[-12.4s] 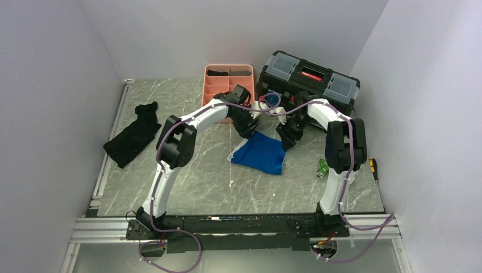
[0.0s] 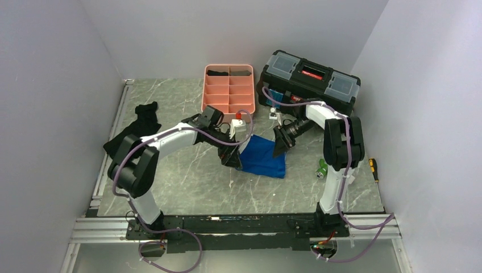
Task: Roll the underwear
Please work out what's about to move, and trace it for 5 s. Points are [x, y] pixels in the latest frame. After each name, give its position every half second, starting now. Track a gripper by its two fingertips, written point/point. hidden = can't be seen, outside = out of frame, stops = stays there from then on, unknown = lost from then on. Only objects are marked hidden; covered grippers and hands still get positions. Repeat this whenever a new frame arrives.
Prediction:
robot's left gripper: [239, 154]/[242, 167] [238, 160]/[242, 171] [241, 158]/[246, 171] [239, 153]/[243, 168] [257, 146]/[259, 163] [280, 169]/[280, 181] [278, 177]/[279, 188] [280, 178]/[279, 190] [276, 179]/[276, 193] [275, 185]/[274, 198] [271, 187]/[269, 201]
robot's right gripper: [273, 157]/[275, 155] [276, 150]/[279, 150] [282, 155]/[284, 156] [284, 150]/[287, 149] [281, 150]/[284, 149] stops

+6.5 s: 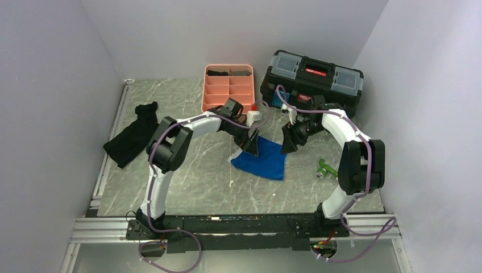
blue underwear: [261, 159] [259, 159] [258, 159] [256, 159] [255, 159] [253, 159] [252, 158] [251, 158] [249, 158] stops
robot's left gripper: [250, 147]/[257, 155] [216, 155]/[227, 165] [219, 139]/[229, 151] [237, 144]/[245, 152] [217, 142]/[229, 151] [195, 148]/[208, 159] [218, 166]/[222, 182] [220, 176]/[223, 192] [232, 175]/[235, 190] [272, 153]/[279, 166] [261, 150]/[266, 166]
robot's right gripper: [281, 153]/[286, 147] [281, 154]/[287, 148] [281, 154]/[286, 148] [281, 156]/[286, 150] [281, 157]/[286, 151] [281, 157]/[286, 151] [281, 158]/[286, 152] [281, 159]/[286, 153] [281, 159]/[286, 153] [295, 146]/[305, 142] [296, 144]/[305, 140]

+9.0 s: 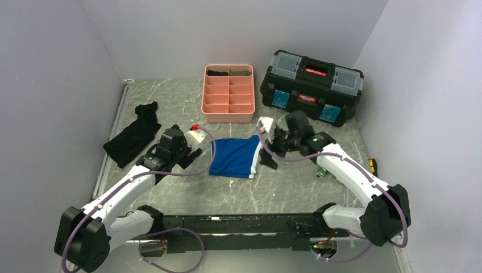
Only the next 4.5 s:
robot's left gripper: [171, 138]/[187, 154] [172, 144]/[187, 159] [170, 143]/[185, 158] [170, 145]/[185, 160] [175, 147]/[189, 163] [196, 156]/[202, 177] [215, 165]/[213, 185] [216, 166]/[213, 179] [219, 168]/[216, 179] [219, 165]/[217, 176]
robot's right gripper: [260, 162]/[267, 142] [253, 183]/[255, 165] [251, 179]/[253, 164] [252, 177]/[253, 168] [251, 173]/[251, 172] [251, 168]/[251, 167] [252, 167]/[252, 166] [252, 164]/[252, 164] [252, 160]/[252, 159] [252, 160]/[252, 160]

